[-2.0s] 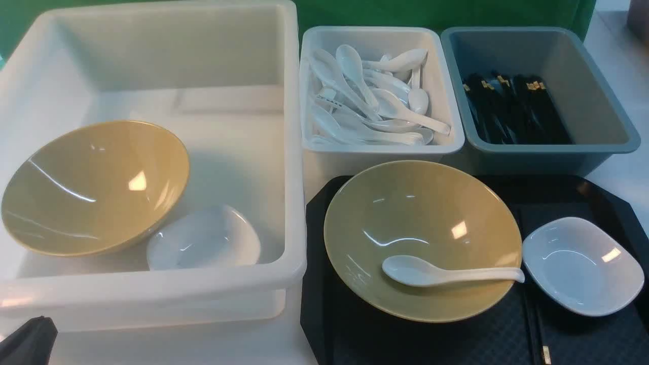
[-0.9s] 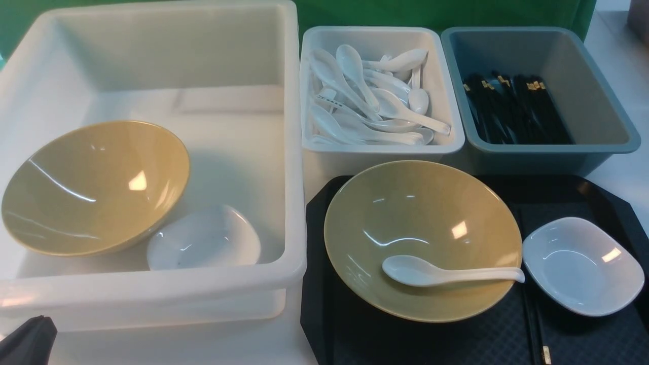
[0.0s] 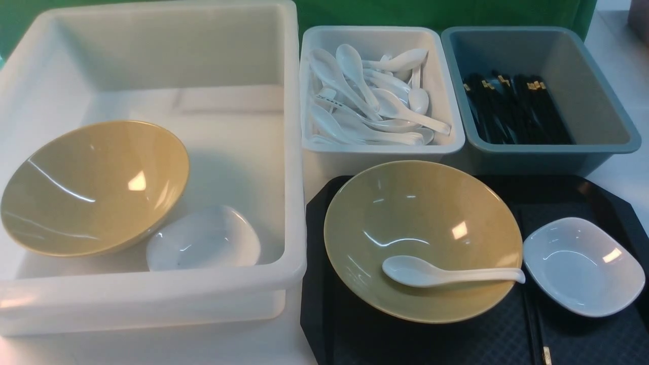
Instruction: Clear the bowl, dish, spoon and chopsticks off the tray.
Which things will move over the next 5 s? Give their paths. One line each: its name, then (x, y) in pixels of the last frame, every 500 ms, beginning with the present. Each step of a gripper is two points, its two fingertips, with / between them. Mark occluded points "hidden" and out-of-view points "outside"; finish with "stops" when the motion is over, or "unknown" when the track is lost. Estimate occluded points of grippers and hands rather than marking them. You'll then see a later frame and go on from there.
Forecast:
white soup spoon: (446, 273) (446, 273) (446, 273) (446, 273) (447, 271) (443, 247) (417, 141) (393, 63) (382, 97) (373, 125) (373, 125)
large tan bowl: (423, 241) (423, 241) (423, 241) (423, 241) (423, 241) (423, 241) (423, 241) (423, 241) (423, 241) (427, 246) (443, 248)
robot's left gripper: outside outside (303, 113)/(303, 114) (430, 208)/(435, 214) (454, 256)/(457, 279) (461, 272)/(462, 281) (486, 103)/(491, 111) (407, 31)/(423, 44) (376, 143)/(392, 155) (348, 176)/(371, 198) (386, 209)/(388, 211)

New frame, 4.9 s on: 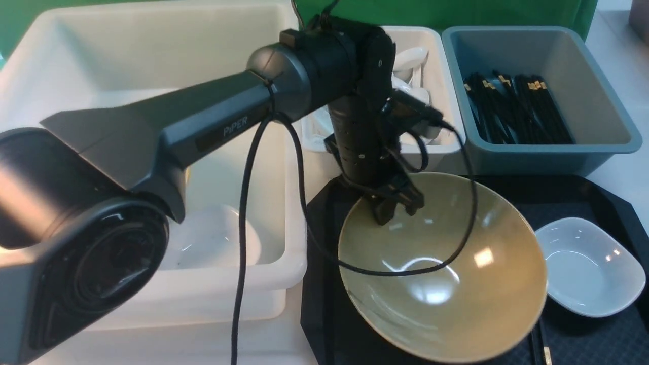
large tan bowl: (443, 267) (442, 171) (184, 94) (102, 156) (98, 169) (94, 182) stops
small white dish: (583, 267) (583, 267) (583, 267) (583, 267) (583, 267) (583, 267) (577, 270) (569, 273) (562, 277) (561, 276) (541, 220)
black chopstick: (533, 288) (533, 288) (533, 288) (533, 288) (533, 288) (533, 288) (528, 288) (522, 287) (516, 287) stops
black chopstick: (523, 286) (523, 286) (523, 286) (523, 286) (523, 286) (523, 286) (518, 286) (512, 285) (505, 285) stops
robot's left gripper: (381, 212)/(385, 215) (362, 86)/(363, 86) (71, 77)/(72, 76) (11, 151)/(12, 151) outside/(2, 151) outside/(8, 113) (175, 102)/(175, 102) (163, 252)/(163, 252) (148, 235)/(148, 235) (149, 237)/(149, 237) (128, 233)/(128, 233)
robot's right gripper: outside outside outside outside outside outside outside (556, 275)/(564, 272) (533, 250)/(550, 243) (576, 269)/(607, 262) (602, 250)/(609, 249)

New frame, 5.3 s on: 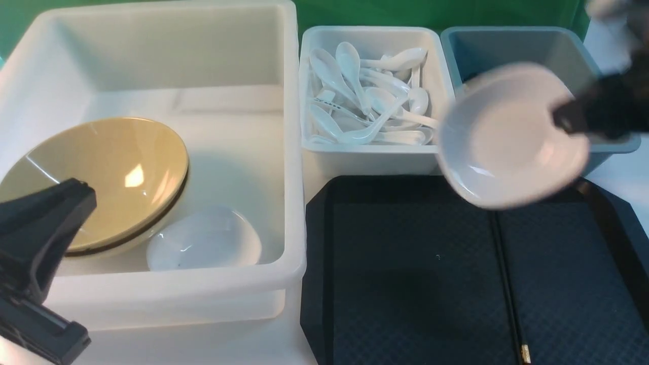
large tan bowl: (93, 185) (93, 185) (93, 185) (93, 185) (93, 185) (93, 185) (93, 185) (88, 184) (76, 184) stops
small white dish: (513, 136) (275, 163) (208, 227) (199, 232) (200, 230) (200, 230) (200, 230) (197, 231) (192, 233) (195, 239) (202, 246)
large tan bowl: (95, 192) (95, 192) (95, 192) (95, 192) (95, 192) (95, 192) (95, 192) (91, 191) (78, 191) stops
robot's left gripper: (89, 193)/(89, 193) (93, 199)/(93, 199) (103, 214)/(103, 214) (106, 221)/(107, 221) (99, 220)/(99, 220) (183, 125)/(183, 125) (190, 154)/(190, 154) (204, 144)/(204, 144) (184, 154)/(184, 154) (180, 136)/(180, 136) (216, 191)/(216, 191)
robot's right gripper: (547, 113)/(553, 111) (245, 140)/(248, 135) (224, 196)/(228, 190) (234, 157)/(260, 134) (417, 47)/(445, 26) (486, 191)/(506, 174) (532, 268)/(550, 254) (525, 254)/(542, 240) (526, 256)/(543, 241) (523, 252)/(541, 238) (520, 248)/(538, 234)

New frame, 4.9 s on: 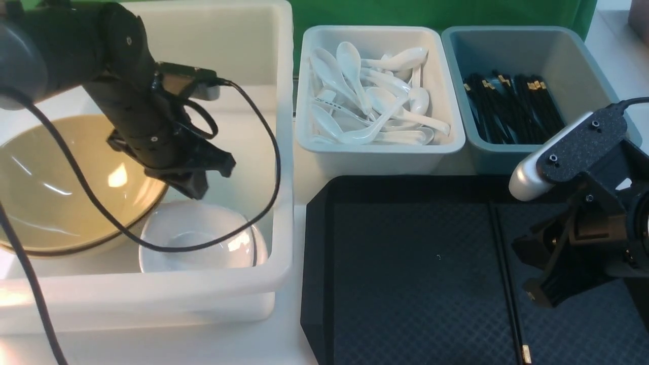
small white dish: (199, 244) (210, 250) stops
black chopstick: (510, 285) (510, 285) (510, 285) (498, 289) (488, 292) (488, 292) (479, 278) (534, 137) (525, 122) (512, 117) (503, 114)
black chopstick: (505, 285) (505, 285) (505, 285) (494, 290) (484, 294) (484, 294) (484, 288) (484, 288) (484, 288) (484, 288) (486, 282)
robot's left gripper: (201, 190)/(201, 190) (216, 127)/(217, 127) (146, 203)/(146, 204) (120, 308)/(121, 308) (126, 295)/(126, 295) (124, 292)/(124, 293) (124, 292)/(124, 293) (124, 291)/(124, 292) stops
robot's right gripper: (521, 250)/(539, 235) (545, 276)/(567, 265) (497, 274)/(530, 268) (496, 283)/(503, 279) (513, 232)/(515, 230) (502, 324)/(527, 307) (498, 305)/(504, 301) (520, 167)/(525, 162) (552, 27)/(581, 24) (482, 223)/(498, 210) (453, 266)/(467, 257)

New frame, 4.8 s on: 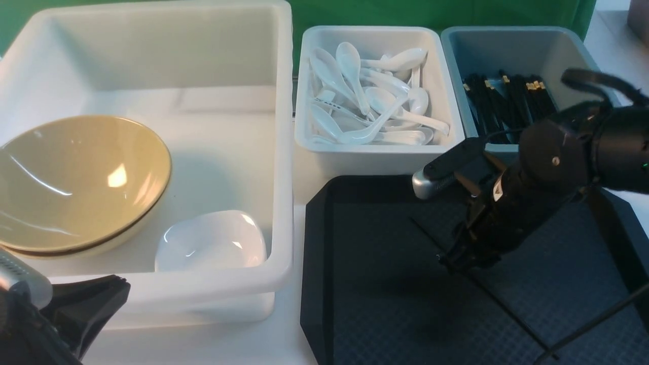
black chopstick: (484, 288) (490, 269) (496, 145) (510, 111) stops
robot's left gripper: (120, 288)/(121, 288) (120, 295)/(120, 295) (120, 291)/(120, 291) (116, 288)/(116, 288) (116, 289)/(116, 289) (116, 289)/(116, 289) (115, 291)/(116, 291) (115, 291)/(116, 291) (115, 291)/(116, 291) (106, 314)/(106, 314) (44, 328)/(45, 328)
robot's right gripper: (463, 260)/(477, 250) (467, 247)/(470, 244) outside outside outside (628, 319)/(632, 318) outside outside stops

